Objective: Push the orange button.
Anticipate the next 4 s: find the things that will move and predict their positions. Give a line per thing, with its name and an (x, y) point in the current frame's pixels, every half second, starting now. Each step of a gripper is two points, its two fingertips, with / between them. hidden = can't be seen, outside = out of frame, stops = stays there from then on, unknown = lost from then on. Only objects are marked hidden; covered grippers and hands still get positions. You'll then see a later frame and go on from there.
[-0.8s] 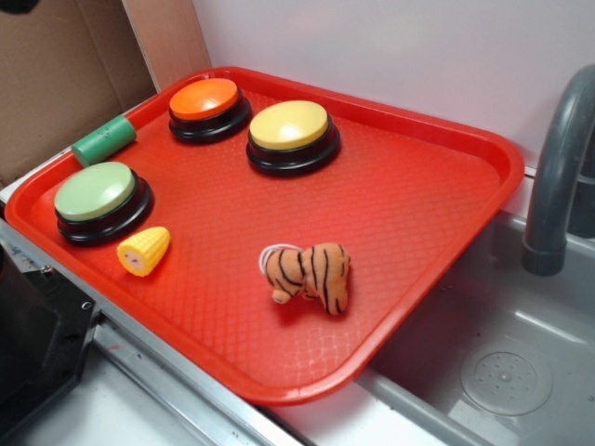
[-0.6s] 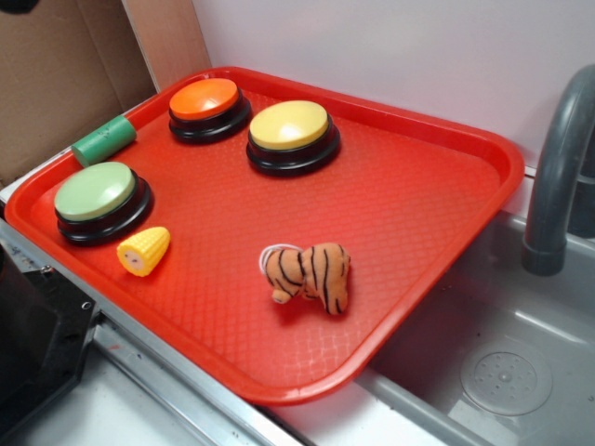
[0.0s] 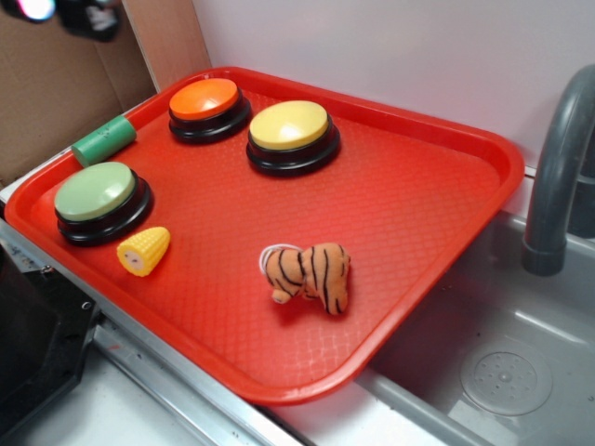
robot's right gripper: (51, 27)/(105, 41) (137, 47)/(187, 59) (152, 51)/(202, 62) (185, 62)/(237, 72) (179, 87)/(227, 100) (147, 50)/(196, 66) (143, 42)/(194, 53) (139, 36)/(187, 40) (138, 27)/(188, 31)

